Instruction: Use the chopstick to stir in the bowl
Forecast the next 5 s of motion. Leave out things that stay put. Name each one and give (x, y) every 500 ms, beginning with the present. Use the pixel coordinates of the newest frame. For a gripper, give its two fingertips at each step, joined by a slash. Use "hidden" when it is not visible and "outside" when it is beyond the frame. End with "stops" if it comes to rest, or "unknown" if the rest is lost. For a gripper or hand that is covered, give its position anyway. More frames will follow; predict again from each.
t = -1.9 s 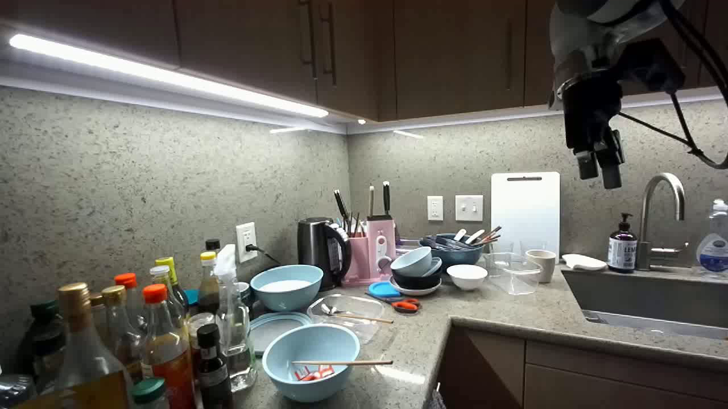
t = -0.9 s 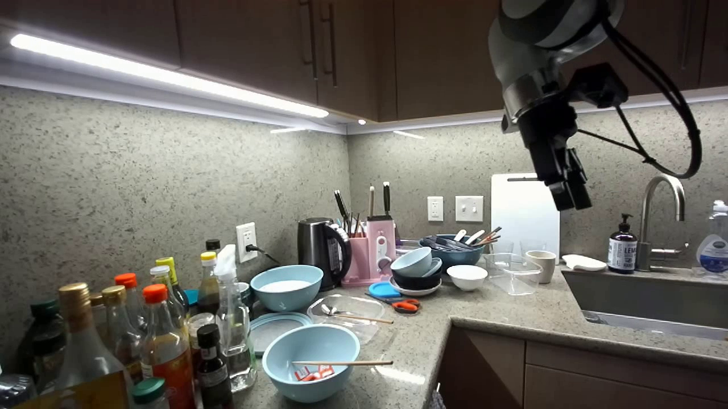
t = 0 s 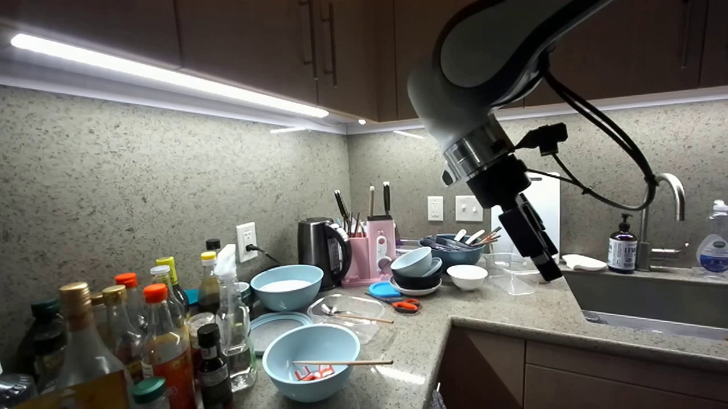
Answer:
gripper: (553, 255)/(555, 277) (480, 276)/(476, 303) (463, 287)/(456, 315) (413, 313)/(397, 343) (381, 342)/(362, 374) (387, 346)/(368, 377) (382, 355)/(371, 372) (368, 359)/(366, 360) (366, 352)/(359, 360) (374, 351)/(355, 372) (377, 361)/(360, 382)

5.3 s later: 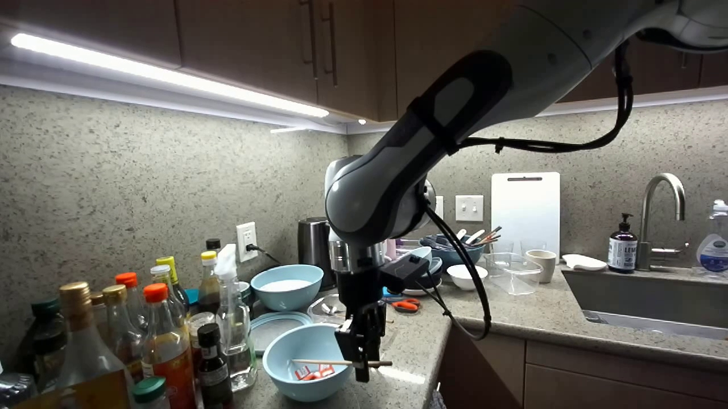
wooden chopstick: (341, 362) (338, 364) (366, 356) (379, 329) (368, 329) (360, 326) (341, 334) (332, 338) (344, 331) (356, 325) (362, 337)
gripper: (375, 367)/(364, 380) (371, 373)/(369, 375) (410, 353)/(408, 356) (418, 326)/(416, 329) (402, 327)/(401, 330) (396, 329)/(394, 332) (371, 316)/(370, 319) (356, 357)/(354, 360) (365, 340)/(363, 344) (379, 316)/(378, 320) (395, 330)/(393, 333)

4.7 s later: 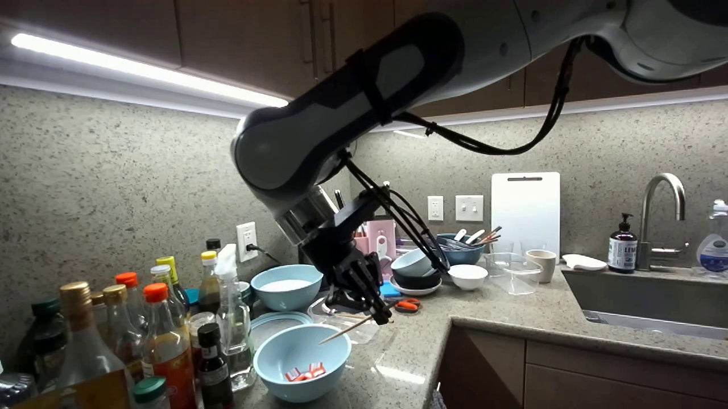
wooden chopstick: (359, 323) (362, 344) (347, 359) (320, 343) (332, 338) (341, 334) (327, 353) (322, 344) (335, 336) (348, 328) (349, 350)
gripper: (387, 317)/(385, 320) (394, 337)/(392, 340) (378, 353)/(376, 358) (350, 335)/(349, 339) (360, 310)/(358, 313) (372, 325)/(370, 328) (357, 350)/(354, 354) (352, 339)/(350, 342) (352, 319)/(350, 322) (375, 318)/(373, 321) (378, 346)/(375, 349)

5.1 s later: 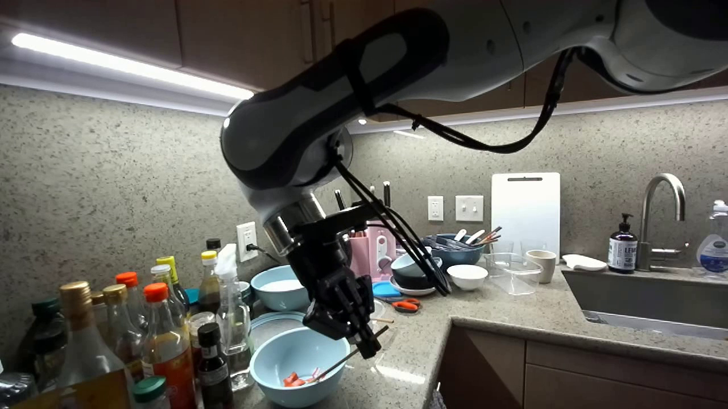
wooden chopstick: (349, 354) (324, 359) (333, 338) (344, 338) (346, 356) (343, 375) (342, 369) (346, 366) (351, 363) (362, 360) (372, 357)
light blue bowl: (299, 367) (299, 367) (300, 367) (300, 367) (301, 368) (301, 370) (306, 372) (307, 372) (309, 373) (311, 376) (313, 379)
red and white food pieces: (303, 378) (305, 379) (306, 379) (306, 379) (307, 382) (308, 387) (310, 387) (311, 389) (312, 392) stops
gripper: (376, 350)/(373, 354) (354, 356)/(352, 360) (361, 333)/(358, 336) (376, 325)/(374, 328) (371, 363)/(368, 366) (364, 379)/(360, 382) (356, 351)/(352, 353) (372, 346)/(368, 348) (364, 357)/(359, 358) (351, 326)/(346, 327) (394, 328)/(390, 329)

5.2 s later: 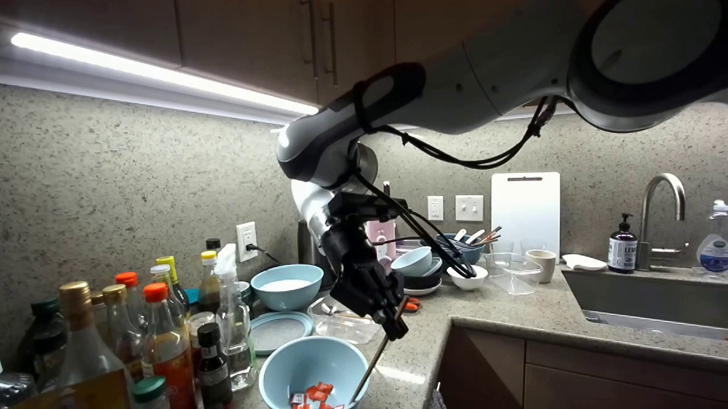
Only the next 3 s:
wooden chopstick: (377, 356) (363, 363) (349, 370) (336, 377) (326, 389) (315, 406) (322, 407)
light blue bowl: (314, 381) (298, 388) (282, 395) (269, 402) stops
red and white food pieces: (315, 398) (302, 401) (289, 405) (279, 408) hidden hidden hidden
gripper: (404, 335)/(400, 337) (396, 348)/(393, 351) (382, 352)/(380, 355) (368, 364)/(366, 367) (356, 352)/(349, 365) (352, 331)/(331, 364) (348, 322)/(320, 363)

